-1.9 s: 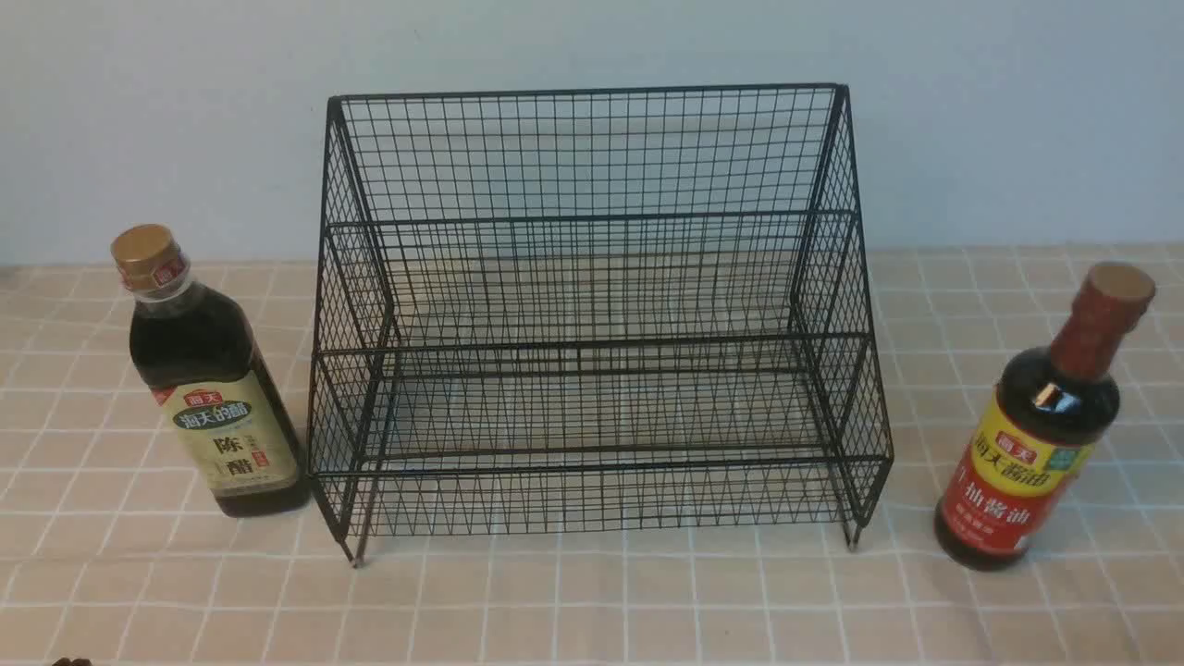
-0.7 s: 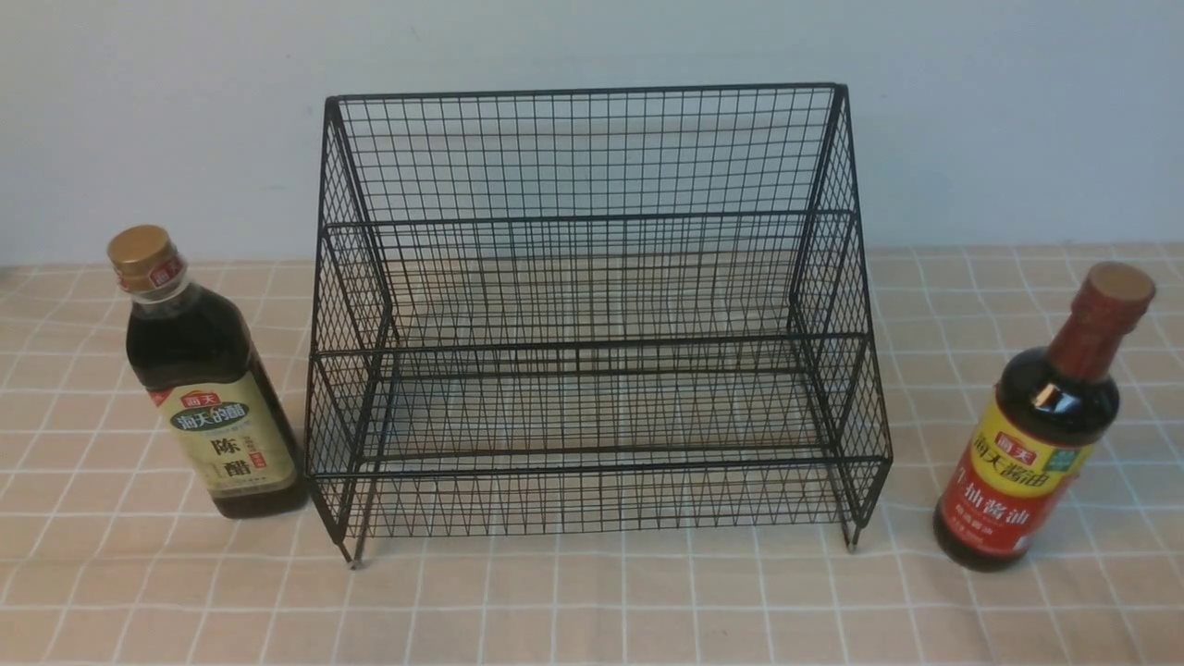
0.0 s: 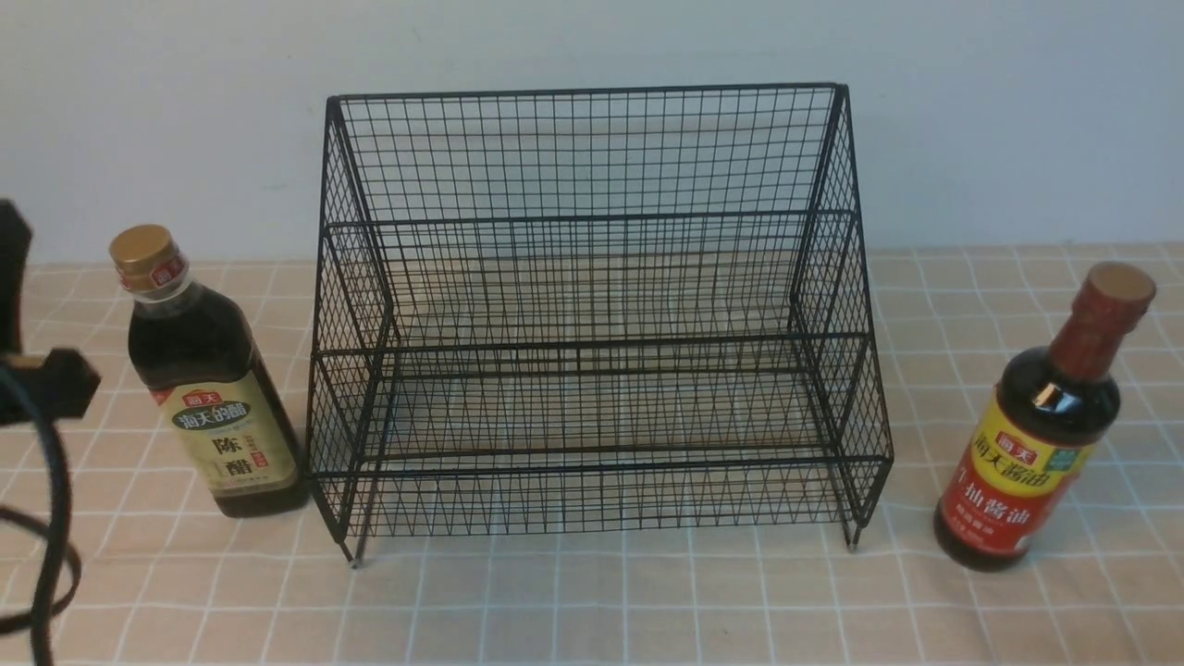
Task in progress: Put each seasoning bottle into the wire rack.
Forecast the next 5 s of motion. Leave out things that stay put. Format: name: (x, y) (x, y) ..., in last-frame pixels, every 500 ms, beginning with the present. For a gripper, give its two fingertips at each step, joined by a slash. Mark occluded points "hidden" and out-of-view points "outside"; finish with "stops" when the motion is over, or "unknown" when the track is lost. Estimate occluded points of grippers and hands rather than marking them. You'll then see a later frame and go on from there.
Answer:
vinegar bottle with gold cap: (215, 379) (215, 379) (211, 377) (104, 300) (224, 207) (333, 165) (386, 200) (429, 274) (442, 285) stops
robot's left gripper: outside (102, 145)/(212, 144) (176, 190)/(226, 187) (31, 37)/(104, 45) outside outside outside (440, 70)/(488, 71) (432, 77)/(506, 86) outside (9, 357)/(9, 357)

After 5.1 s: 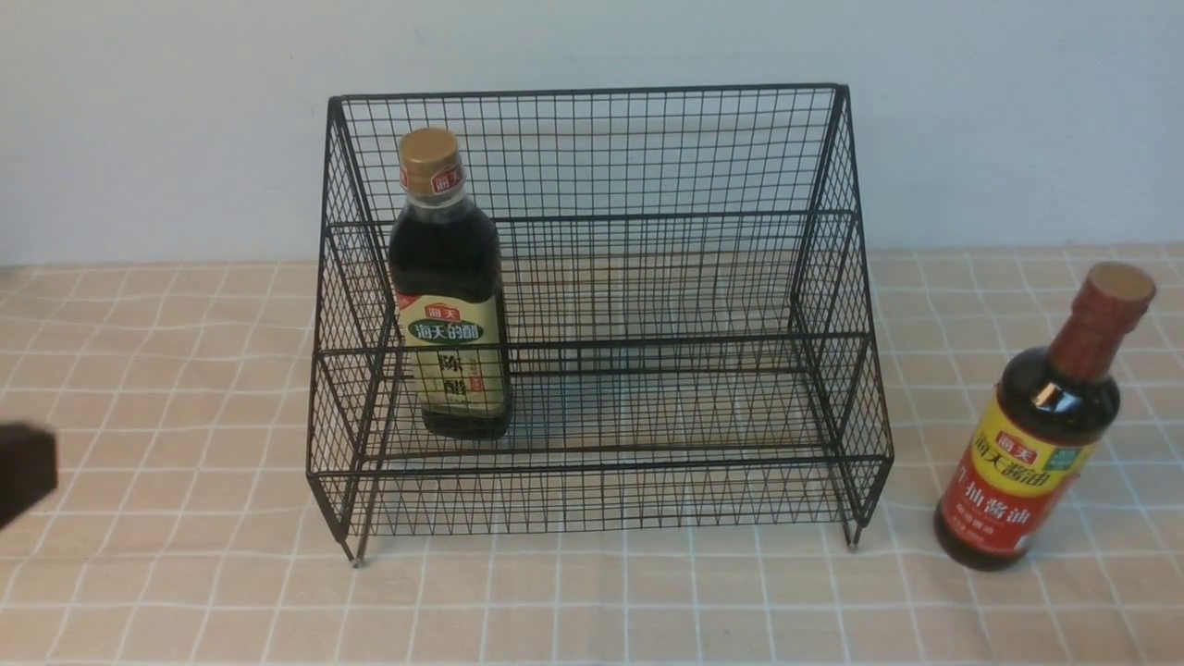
robot's left gripper: outside outside (8, 631)/(8, 631) outside stops
robot's right gripper: outside outside outside outside outside outside outside outside (1177, 133)/outside (1056, 272)/(1163, 254) (1043, 330)/(1105, 321)

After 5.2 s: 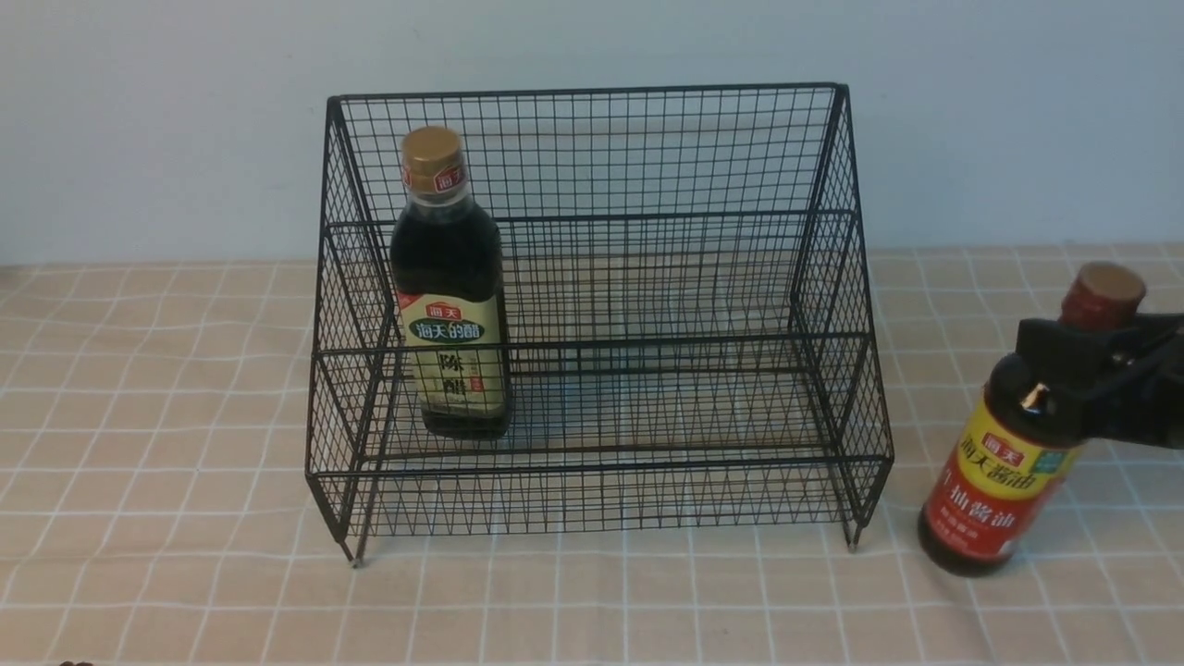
soy sauce bottle with red label: (1025, 429) (1090, 215) (1035, 92) (928, 133) (894, 196) (788, 192) (767, 248) (764, 274) (778, 272) (781, 310) (783, 348)
robot's right gripper: (1049, 326)/(1095, 317) outside outside outside (879, 21)/outside (787, 34)/(818, 3) (744, 67)/(767, 39) (734, 141)/(754, 110) (749, 132)/(774, 102) (743, 245)/(762, 212) (755, 195)/(788, 156)

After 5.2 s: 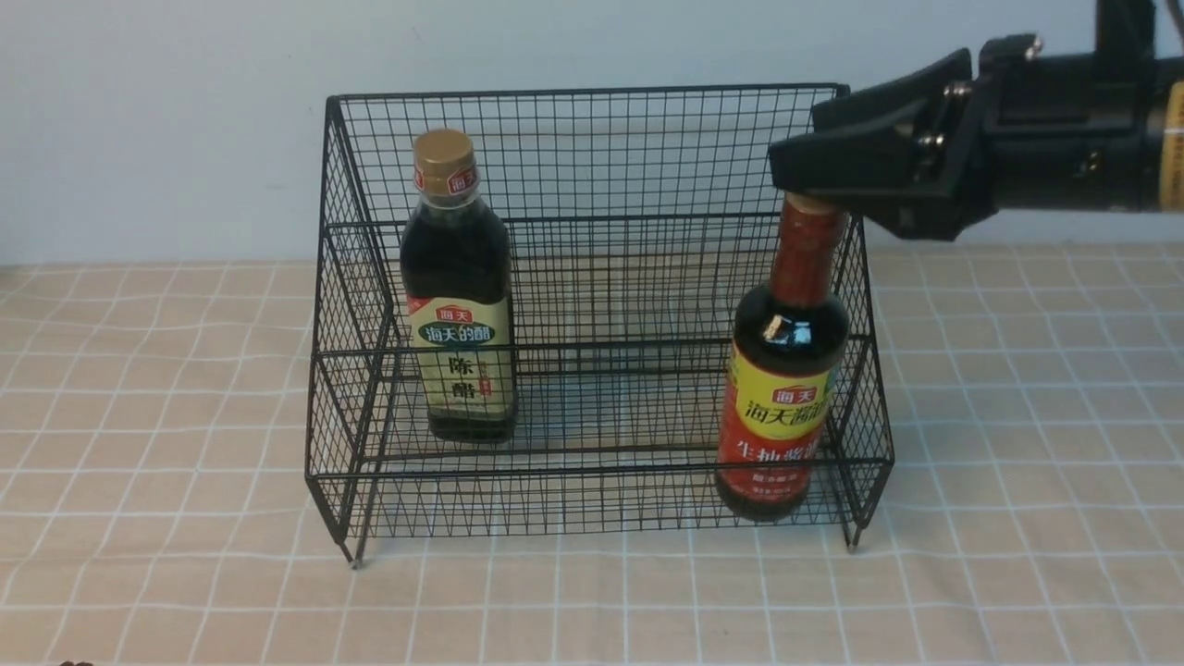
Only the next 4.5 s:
robot's right gripper: (779, 141)/(818, 106) outside outside outside outside outside outside outside stops

